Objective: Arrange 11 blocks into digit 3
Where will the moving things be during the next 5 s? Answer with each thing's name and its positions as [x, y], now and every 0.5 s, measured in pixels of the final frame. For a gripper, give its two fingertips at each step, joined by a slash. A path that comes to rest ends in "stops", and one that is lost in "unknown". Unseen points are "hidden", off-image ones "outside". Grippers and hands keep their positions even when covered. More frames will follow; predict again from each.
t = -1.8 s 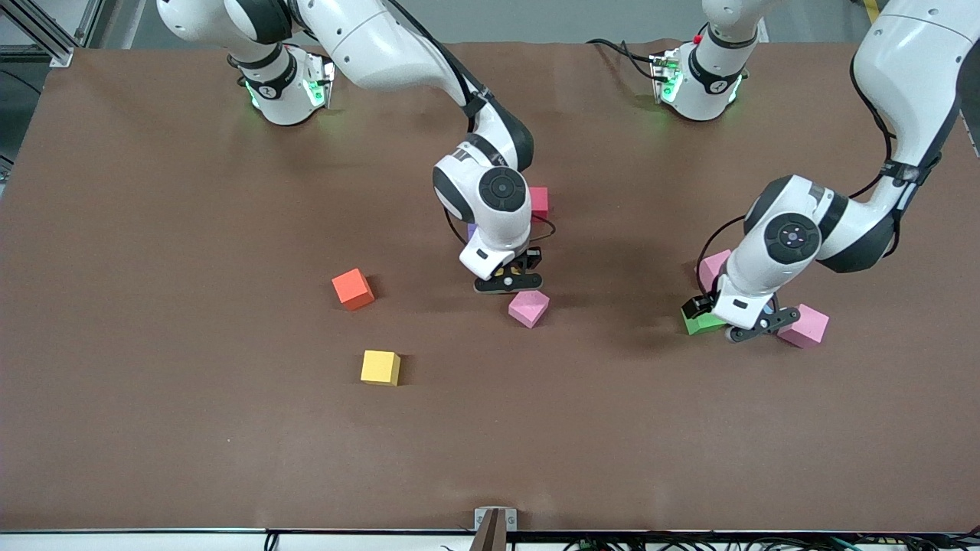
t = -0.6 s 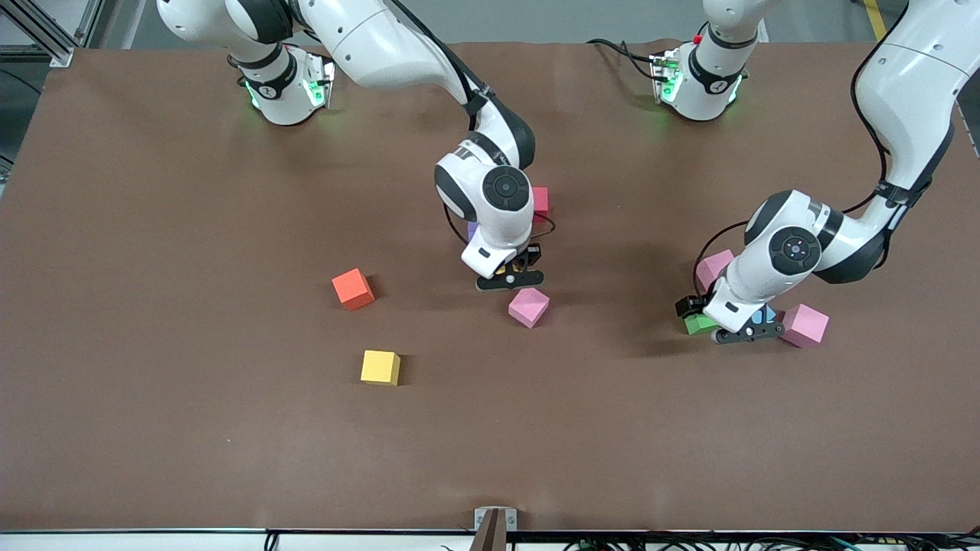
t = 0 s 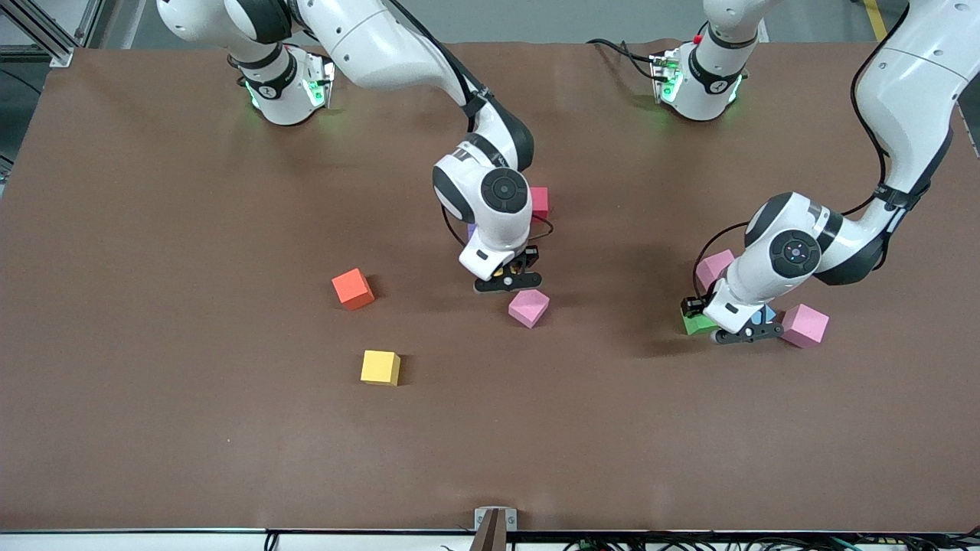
green block: [703, 317] [710, 317] [698, 314] [689, 312] [686, 311] [686, 311] [686, 311] [686, 311] [686, 311] [671, 307] [645, 298]
robot's left gripper: [691, 315]/[717, 311] [703, 313]/[728, 308] [690, 313]/[713, 304] [685, 311]/[708, 302] [681, 311]/[704, 301] [680, 310]/[703, 300] [680, 310]/[703, 300] [680, 310]/[703, 300] [681, 311]/[703, 300] [674, 310]/[695, 297] [636, 300]/[653, 281]
robot's right gripper: [491, 273]/[513, 271] [482, 282]/[504, 279] [470, 284]/[492, 283] [471, 282]/[493, 281] [471, 278]/[493, 277] [470, 276]/[492, 275] [470, 275]/[492, 275] [460, 274]/[499, 273] [454, 278]/[495, 277] [396, 288]/[441, 295] [336, 309]/[379, 324]

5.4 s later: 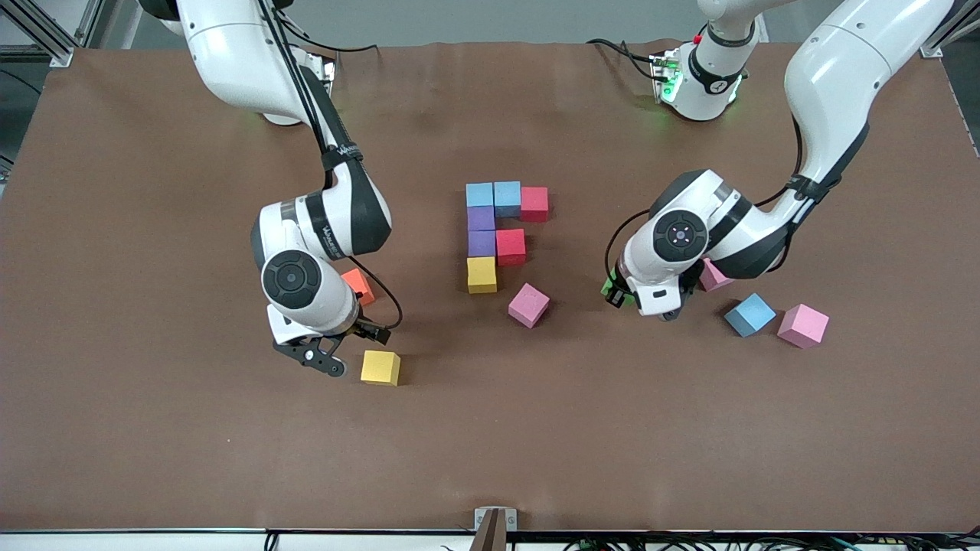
green block: [620, 288] [604, 276] [583, 259] [560, 243] [551, 247] [543, 249] stops
orange block: [352, 289] [352, 289] [352, 289] [352, 289] [352, 289] [352, 289] [352, 289] [356, 290] [370, 292] [426, 298] [471, 302]
robot's left gripper: [614, 293]/[626, 272] [597, 285]/[605, 263] [581, 265]/[581, 243] [556, 250]/[554, 228] [548, 260]/[546, 239] [537, 260]/[536, 238] [536, 261]/[535, 239] [538, 269]/[535, 237] [542, 275]/[538, 238] [551, 288]/[555, 248] [546, 324]/[558, 284]
robot's right gripper: [335, 319]/[375, 337] [338, 339]/[377, 358] [345, 353]/[387, 367] [325, 324]/[364, 341] [308, 271]/[335, 300] [322, 270]/[338, 305] [328, 271]/[343, 306] [341, 271]/[356, 304] [348, 282]/[361, 301] [420, 290]/[443, 299] [457, 306]/[482, 305]

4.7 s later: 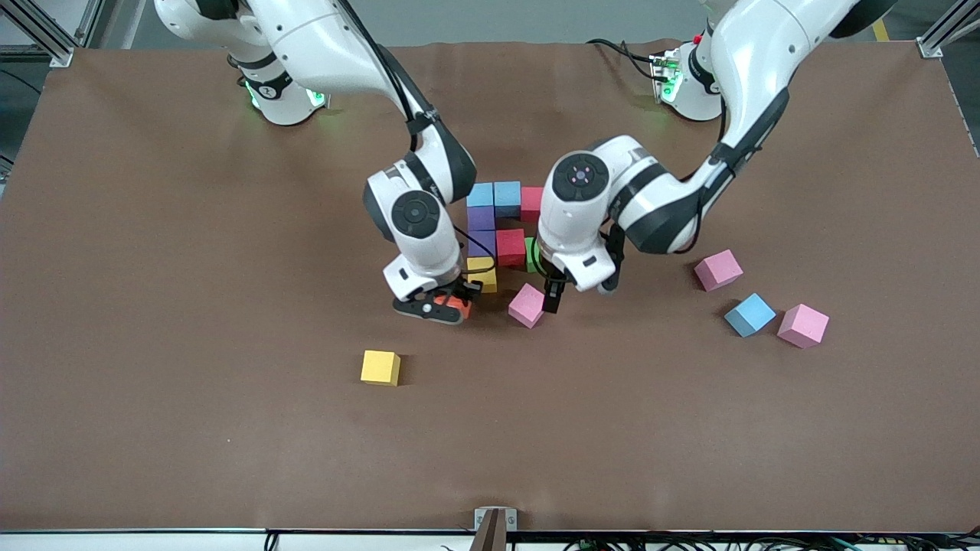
orange block: [453, 302] [475, 302] [480, 303] stops
robot's left gripper: [550, 305]/[558, 265] [546, 327]/[560, 288] [571, 343]/[585, 303] [576, 344]/[589, 304] [581, 347]/[594, 307] stops
robot's right gripper: [440, 297]/[464, 302] [463, 306]/[488, 305] stops

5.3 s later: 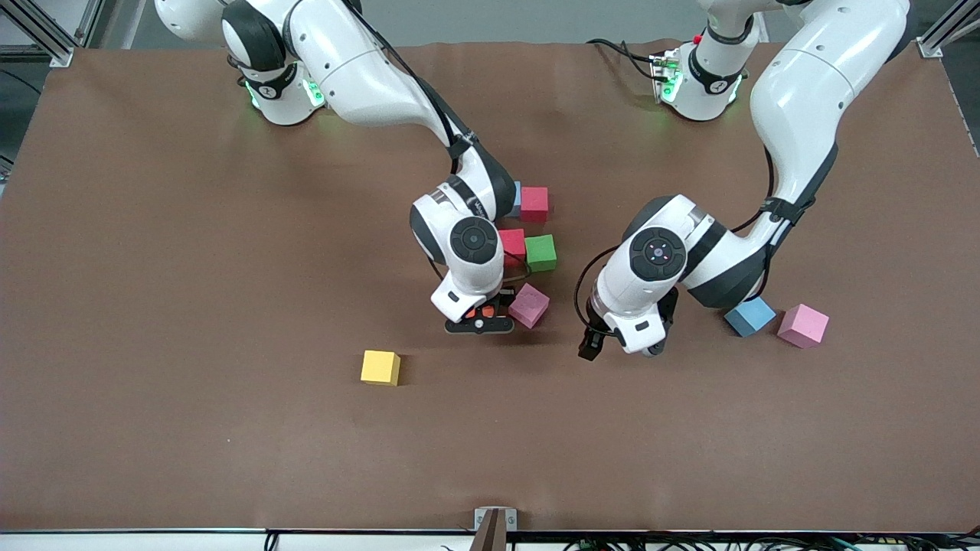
robot's left gripper: [585, 349]/[598, 308] [585, 349]/[598, 309] [585, 350]/[598, 309] [586, 350]/[599, 310] [587, 352]/[600, 311] [588, 353]/[600, 312] [587, 352]/[599, 311] [581, 350]/[595, 309] [563, 339]/[579, 300] [528, 318]/[549, 284] [524, 315]/[545, 282]
robot's right gripper: [469, 308]/[493, 307] [468, 307]/[492, 306] [470, 305]/[494, 305] [469, 304]/[493, 304] [468, 303]/[492, 303] [468, 303]/[492, 303] [458, 303]/[498, 303] [456, 308]/[497, 309] [411, 309]/[455, 315] [327, 322]/[371, 338] [317, 348]/[360, 363]

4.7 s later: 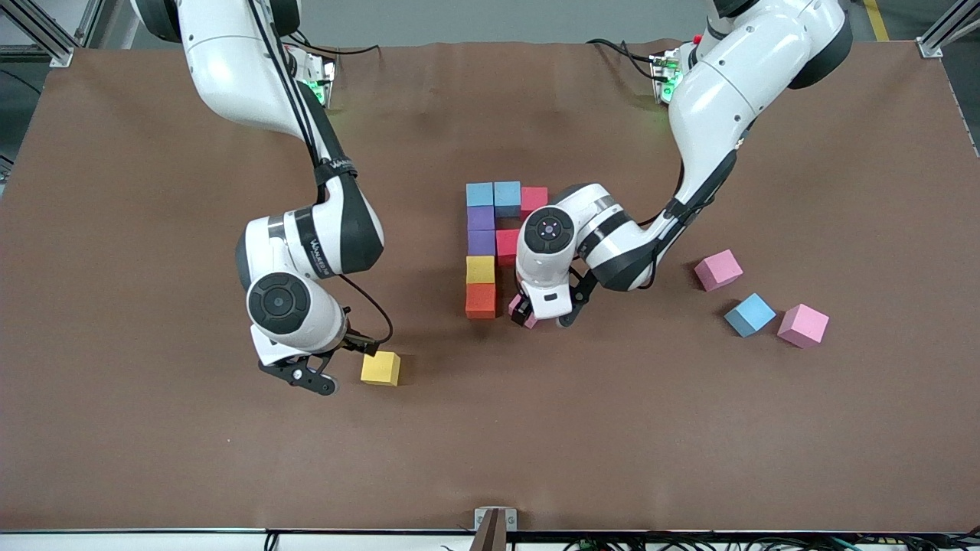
yellow block: [380, 367] [380, 367] [380, 367] [380, 367] [380, 367] [378, 365] [379, 360] [388, 352] [395, 348] [402, 343] [406, 341]
robot's left gripper: [525, 316]/[546, 283] [521, 316]/[542, 283] [517, 317]/[538, 285] [522, 319]/[535, 297] [525, 322]/[524, 298] [515, 312]/[510, 288] [513, 313]/[510, 289] [512, 319]/[509, 295] [511, 319]/[509, 296] [513, 330]/[509, 295] [521, 336]/[516, 296]
robot's right gripper: [319, 332]/[362, 348] [329, 357]/[371, 368] [358, 360]/[398, 366] [361, 362]/[400, 367] [366, 368]/[391, 370] [367, 358]/[389, 366] [369, 350]/[386, 366] [382, 342]/[394, 362] [391, 338]/[402, 359] [394, 332]/[405, 353] [400, 329]/[412, 350]

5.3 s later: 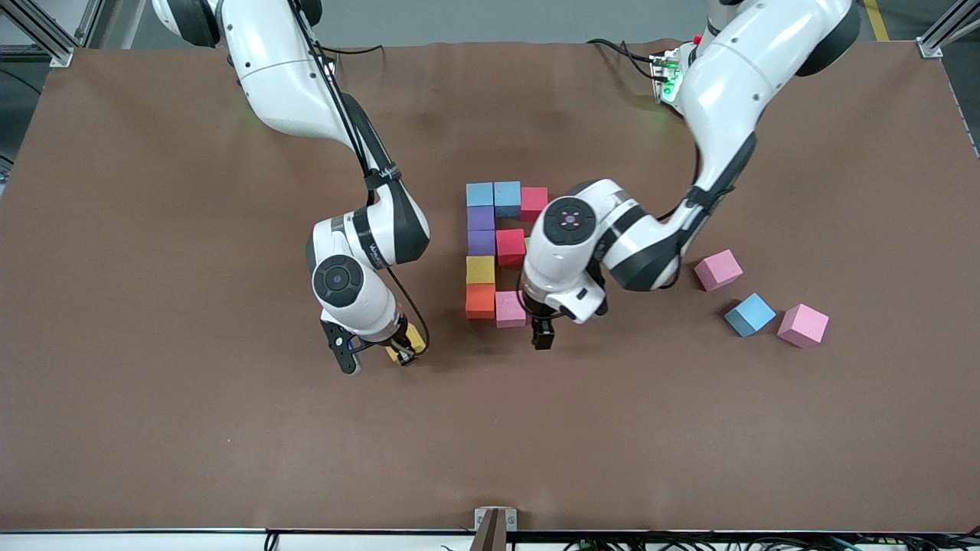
yellow block: [404, 343] [443, 328] [472, 305] [500, 302] [522, 305] [536, 309] [541, 309] [546, 308] [549, 310] [549, 315] [536, 337]
robot's left gripper: [539, 342]/[534, 301] [614, 338]/[619, 295] [678, 336]/[701, 301] [711, 335]/[748, 313] [770, 309]/[817, 298] [840, 271]/[895, 268] [889, 245]/[945, 243] [875, 266]/[934, 265] [862, 277]/[921, 274] [886, 247]/[951, 242] [881, 207]/[949, 202]
robot's right gripper: [399, 333]/[410, 355] [440, 316]/[448, 339] [471, 288]/[476, 313] [499, 288]/[501, 313] [523, 291]/[523, 316] [537, 296]/[536, 320] [541, 297]/[539, 321] [548, 296]/[546, 319] [550, 298]/[547, 320] [554, 302]/[551, 324] [541, 325]/[537, 348]

